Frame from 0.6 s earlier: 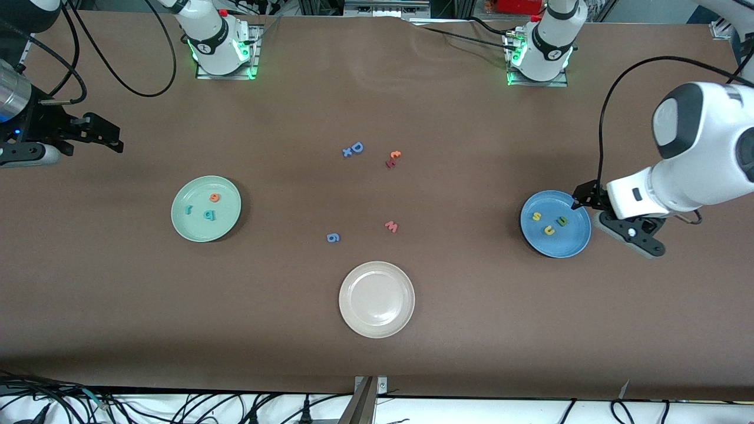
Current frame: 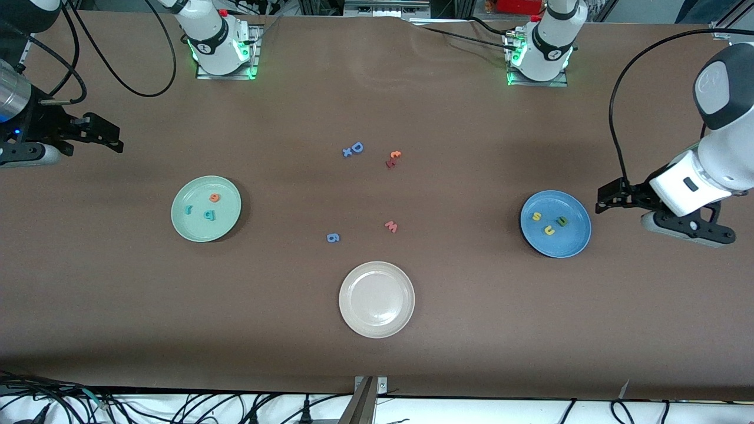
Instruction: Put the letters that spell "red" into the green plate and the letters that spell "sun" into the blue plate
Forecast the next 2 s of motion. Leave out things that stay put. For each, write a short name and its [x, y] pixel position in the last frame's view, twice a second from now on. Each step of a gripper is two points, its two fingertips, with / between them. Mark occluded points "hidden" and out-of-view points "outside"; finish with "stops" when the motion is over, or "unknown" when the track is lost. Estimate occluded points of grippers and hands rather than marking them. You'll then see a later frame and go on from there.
robot's left gripper: [597, 210]/[639, 221] [605, 204]/[650, 210] [608, 186]/[652, 190] stops

